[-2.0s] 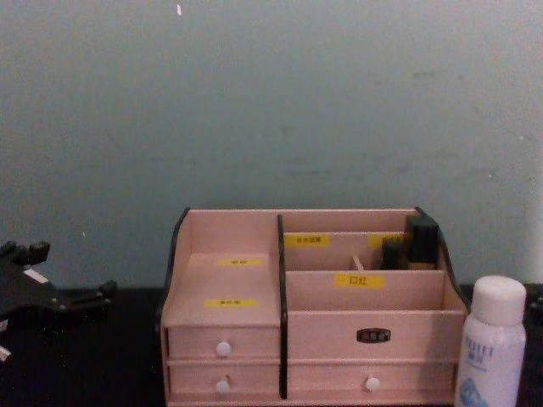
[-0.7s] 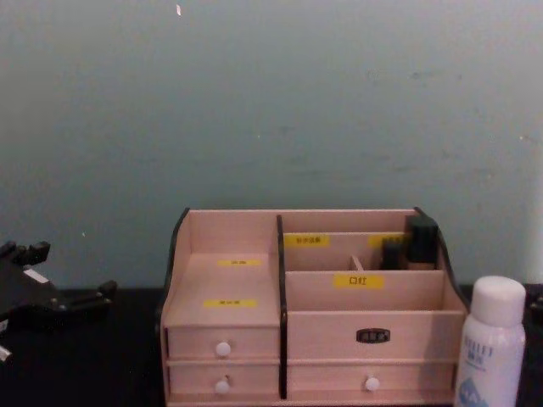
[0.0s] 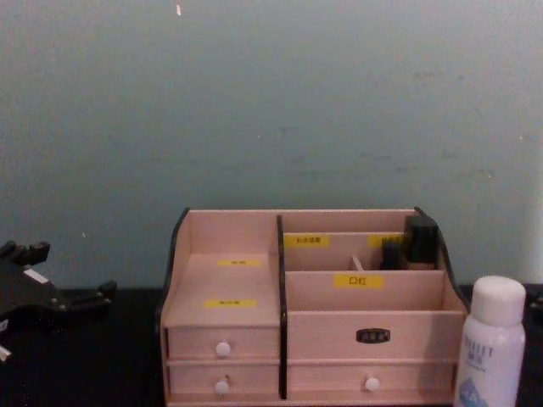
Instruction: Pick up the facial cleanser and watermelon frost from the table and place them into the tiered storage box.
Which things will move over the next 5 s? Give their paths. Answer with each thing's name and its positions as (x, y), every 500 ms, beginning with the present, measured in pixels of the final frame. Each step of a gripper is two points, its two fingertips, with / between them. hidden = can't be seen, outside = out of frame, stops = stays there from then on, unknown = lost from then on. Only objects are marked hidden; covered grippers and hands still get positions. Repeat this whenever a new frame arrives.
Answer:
robot's right gripper: (529, 293)/outside (529, 293)/outside (529, 293)/outside (533, 290)/outside outside outside outside (508, 374)/outside (482, 370)/(535, 330) (463, 365)/(516, 327) (466, 364)/(514, 329)

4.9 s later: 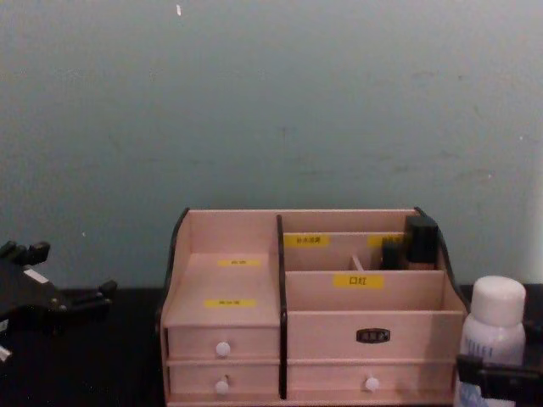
white spray bottle: (490, 366) (486, 367) (490, 359) (517, 310) (495, 218) (436, 180) (385, 166) (355, 172) (351, 182) (348, 185) (346, 196)
robot's right gripper: (465, 366)/(517, 328) (474, 356)/(506, 334) (477, 354)/(508, 332) (514, 293)/outside (491, 195)/(522, 183) (425, 158)/(457, 150) (369, 140)/(401, 133) (346, 154)/(378, 149) (341, 165)/(373, 159) (339, 168)/(370, 161) (338, 176)/(369, 169)

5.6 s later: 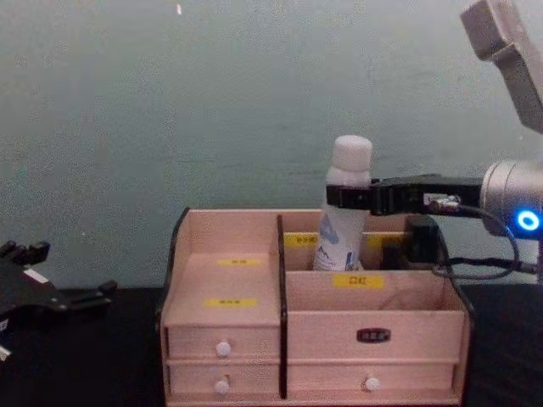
white spray bottle: (343, 211) (339, 224) (338, 232) (338, 240) (335, 244) stops
robot's right gripper: (334, 195)/(365, 188) (328, 209)/(358, 200) (326, 218)/(356, 209) (327, 226)/(357, 216) (328, 230)/(358, 219) (321, 232)/(366, 217) (318, 232)/(369, 215) (350, 229)/(400, 211) (400, 291)/(442, 260) (447, 376)/(477, 326) outside/(492, 359)

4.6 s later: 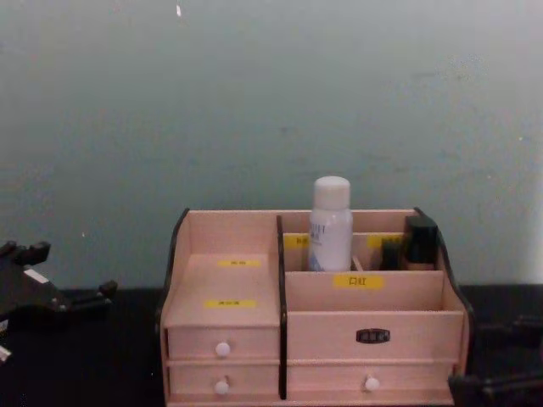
robot's right gripper: (454, 387)/(483, 335) outside/(494, 365) outside/(503, 394) outside/(503, 405) outside outside outside outside outside outside outside

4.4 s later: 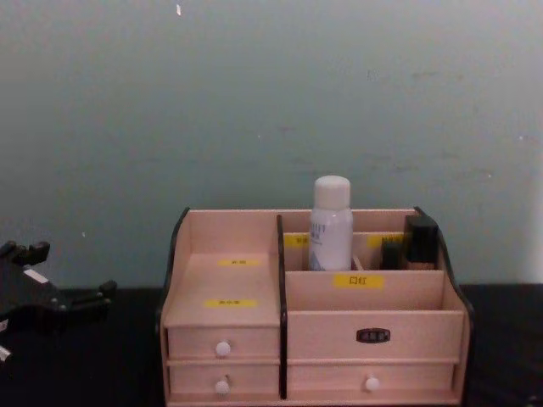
clear jar with blue lid: hidden hidden hidden hidden hidden (460, 404) (427, 350) (374, 293) (318, 251) (274, 229) (243, 224)
robot's right gripper: outside outside outside outside outside (445, 398)/(460, 353) (410, 334)/(430, 296) (360, 276)/(384, 246) (300, 230)/(329, 205) (250, 209)/(281, 187) (224, 207)/(257, 187)

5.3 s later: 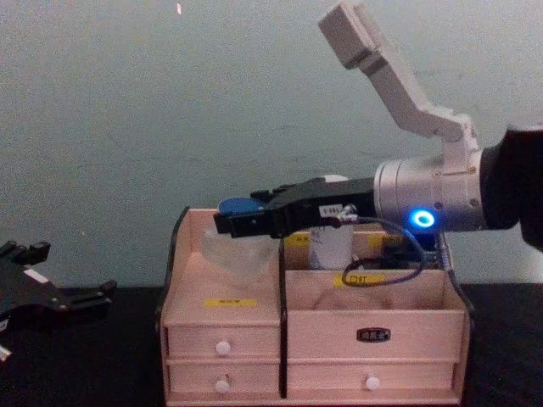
clear jar with blue lid: (239, 238) (233, 249) (231, 260) (230, 268) stops
robot's right gripper: (221, 223)/(254, 202) (215, 234)/(247, 213) (213, 246)/(245, 224) (212, 247)/(247, 222) (208, 250)/(252, 220) (219, 234)/(264, 206) (279, 191)/(324, 168) (388, 198)/(436, 179) (493, 205)/outside (507, 232)/outside (498, 269)/outside

